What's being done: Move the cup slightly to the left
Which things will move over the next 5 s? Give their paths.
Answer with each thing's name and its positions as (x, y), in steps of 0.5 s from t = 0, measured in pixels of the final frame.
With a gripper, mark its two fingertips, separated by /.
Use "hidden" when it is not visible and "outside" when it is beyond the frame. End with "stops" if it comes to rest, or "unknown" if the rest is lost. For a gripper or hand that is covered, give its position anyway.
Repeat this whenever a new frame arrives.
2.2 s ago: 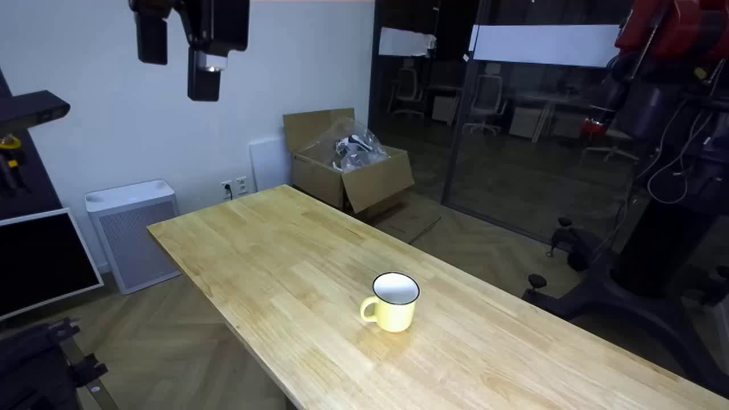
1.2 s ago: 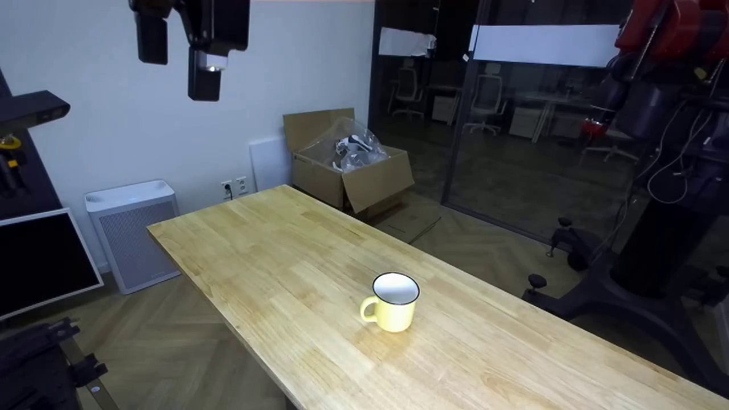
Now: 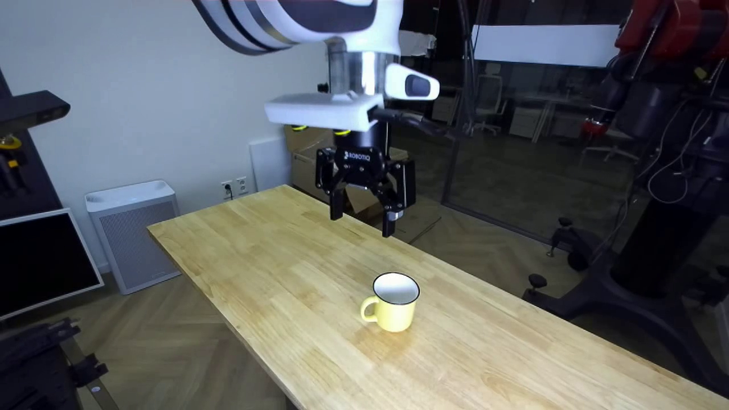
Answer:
gripper: (387, 234)/(340, 219) (389, 233)/(346, 222) (402, 222)/(363, 210) (408, 247)/(374, 231) (400, 270)/(370, 250) (398, 278)/(371, 256) (394, 289)/(369, 266) (382, 286)/(370, 275) (375, 290)/(371, 288) (376, 293)/(372, 292) (373, 296)/(370, 295)

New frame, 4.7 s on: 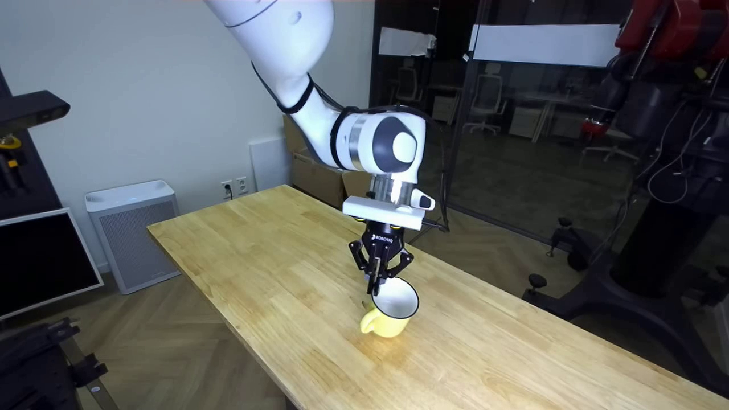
yellow enamel mug: (392, 309) (389, 310) (386, 312) (382, 313) (374, 311) (366, 304) (360, 295) (359, 283) (361, 274) stops
gripper: (375, 294)/(371, 293) (373, 296)/(369, 295) (370, 298)/(366, 297) (370, 298)/(366, 297) (353, 297)/(350, 296) (345, 289)/(341, 289) (346, 277)/(343, 276) (346, 265)/(342, 265) (350, 254)/(347, 254) (349, 254)/(346, 254) (353, 250)/(341, 251)

